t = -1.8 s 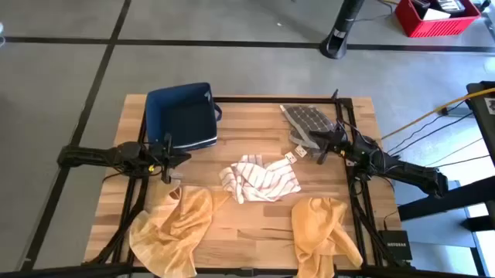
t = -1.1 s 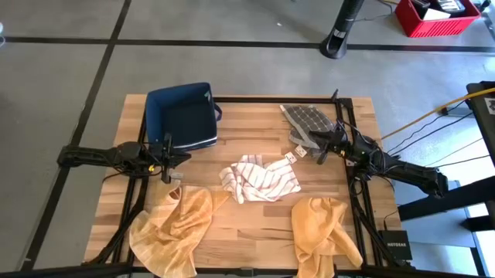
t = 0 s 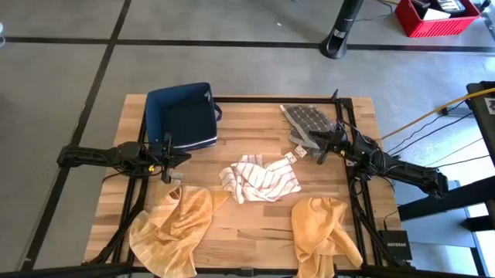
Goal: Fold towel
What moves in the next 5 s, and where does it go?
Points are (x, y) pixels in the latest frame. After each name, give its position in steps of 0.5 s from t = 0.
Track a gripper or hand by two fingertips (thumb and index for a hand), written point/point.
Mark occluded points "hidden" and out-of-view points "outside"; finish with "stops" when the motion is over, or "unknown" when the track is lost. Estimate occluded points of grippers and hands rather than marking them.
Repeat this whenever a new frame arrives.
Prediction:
robot's left gripper: (192, 156)/(192, 157) (192, 156)/(192, 157) (192, 156)/(192, 157) (186, 148)/(186, 149) (206, 147)/(206, 147) (233, 154)/(233, 155) (233, 159)/(233, 160) (232, 162)/(232, 163) (234, 163)/(235, 169) (239, 161)/(240, 170) (240, 168)/(240, 168)
robot's right gripper: (308, 133)/(309, 132) (308, 133)/(309, 132) (308, 133)/(309, 132) (306, 139)/(306, 137) (298, 143)/(298, 142) (272, 160)/(271, 153) (257, 176)/(257, 168) (254, 175)/(254, 174) (250, 176)/(250, 176) stops

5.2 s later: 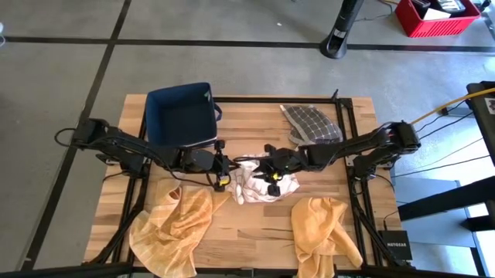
white striped towel: (260, 179) (258, 179) (255, 180) (254, 182) (254, 185) (252, 186) (251, 188) (251, 188) (251, 188) (251, 174) (258, 153)
robot's left gripper: (241, 167)/(241, 167) (229, 180)/(229, 180) (224, 190)/(224, 191) (224, 190)/(224, 191) (222, 173)/(222, 173) (225, 167)/(225, 167) (225, 167)/(225, 168) (226, 167)/(226, 168) (226, 167)/(226, 168) (226, 139)/(226, 140) (219, 87)/(219, 87)
robot's right gripper: (254, 177)/(254, 172) (287, 182)/(287, 173) (287, 181)/(287, 173) (282, 191)/(282, 187) (285, 174)/(285, 173) (282, 177)/(282, 169) (277, 207)/(275, 197) (276, 223)/(274, 214) (270, 213)/(270, 212) (283, 177)/(283, 177) (316, 106)/(317, 106)

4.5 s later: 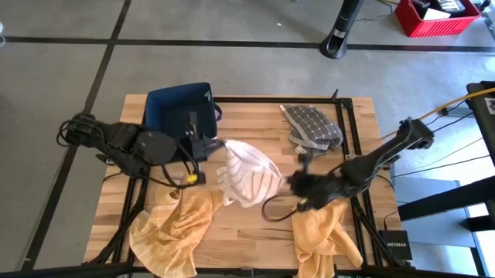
white striped towel: (251, 174) (258, 153) (265, 133) (272, 112) (268, 117) (265, 123) (261, 128) (258, 137) (254, 150) (245, 170) (244, 171)
robot's left gripper: (226, 139)/(226, 140) (219, 87)/(219, 87) (187, 47)/(187, 47) (193, 57)/(193, 57) (199, 94)/(199, 94) (189, 106)/(189, 106) (182, 74)/(182, 74) (186, 64)/(186, 64) (190, 124)/(190, 124) (186, 158)/(186, 158) (183, 162)/(183, 162)
robot's right gripper: (283, 177)/(283, 177) (316, 106)/(317, 106) (364, 49)/(364, 48) (365, 49)/(365, 49) (335, 88)/(335, 88) (330, 89)/(330, 88) (344, 73)/(344, 72) (330, 70)/(331, 70) (315, 114)/(315, 114) (282, 159)/(282, 158) (275, 176)/(275, 172)

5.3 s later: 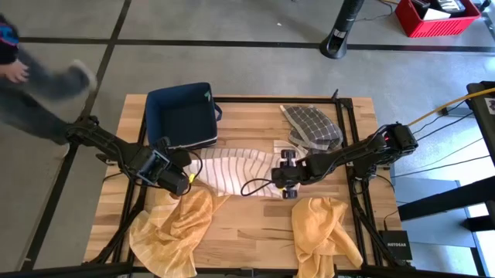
white striped towel: (244, 171) (244, 171) (246, 170) (252, 151) (257, 131) (259, 114) (262, 140) (258, 158) (249, 155) (239, 146) (233, 146)
passerby's hand: (9, 79)/(19, 83) (2, 183)/(9, 186) outside outside outside outside outside outside outside outside outside
robot's left gripper: (183, 162)/(183, 162) (183, 162)/(183, 162) (187, 163)/(187, 163) (202, 131)/(202, 131) (196, 85)/(196, 85) (200, 53)/(200, 53) (205, 118)/(205, 118) (154, 155)/(154, 155) (134, 96)/(134, 96) (159, 75)/(159, 75) (163, 82)/(163, 82)
robot's right gripper: (279, 177)/(278, 170) (279, 175)/(279, 173) (285, 165)/(285, 165) (310, 117)/(310, 116) (328, 79)/(328, 78) (332, 54)/(333, 54) (323, 102)/(323, 102) (347, 137)/(347, 137) (359, 70)/(359, 69) (337, 77)/(337, 77) (318, 89)/(318, 88)

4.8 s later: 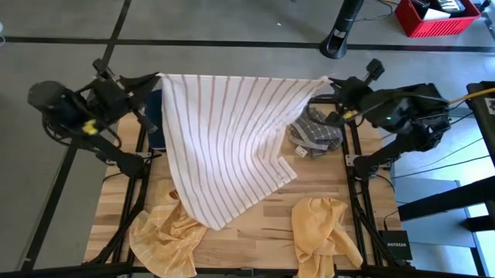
white striped towel: (232, 141) (234, 154) (236, 166) (234, 158) (235, 147) (244, 138) (239, 143) (254, 171) (246, 164) (239, 161) (237, 175)
robot's left gripper: (160, 75)/(160, 75) (177, 105)/(177, 105) (192, 121)/(192, 121) (166, 96)/(166, 96) (140, 66)/(140, 66) (152, 76)/(152, 76) (124, 76)/(124, 76) (159, 109)/(159, 109) (170, 86)/(170, 86) (178, 77)/(178, 77) (188, 111)/(188, 111)
robot's right gripper: (328, 80)/(328, 79) (302, 99)/(302, 98) (312, 106)/(312, 105) (312, 111)/(312, 110) (329, 71)/(330, 71) (338, 100)/(339, 99) (354, 103)/(355, 102) (355, 93)/(356, 92) (327, 85)/(328, 84) (319, 86)/(319, 86) (308, 113)/(308, 112)

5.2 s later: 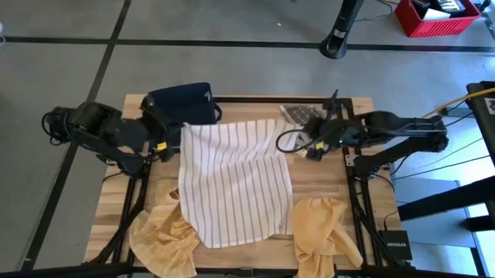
white striped towel: (237, 181) (235, 195) (236, 200) (236, 200) (236, 200) (236, 200) (236, 200) (236, 200) (236, 198) (235, 190) (233, 181)
robot's left gripper: (185, 125)/(185, 125) (181, 156)/(181, 156) (188, 193)/(188, 193) (186, 200)/(186, 200) (186, 214)/(186, 214) (186, 217)/(186, 217) (189, 224)/(189, 224) (184, 222)/(184, 222) (191, 196)/(191, 196) (183, 130)/(183, 130) (172, 111)/(172, 111)
robot's right gripper: (300, 129)/(300, 128) (293, 155)/(293, 155) (298, 181)/(298, 180) (298, 196)/(298, 196) (298, 206)/(298, 205) (299, 208)/(299, 207) (301, 211)/(300, 210) (298, 215)/(298, 215) (291, 195)/(291, 195) (290, 127)/(290, 126) (288, 106)/(289, 105)

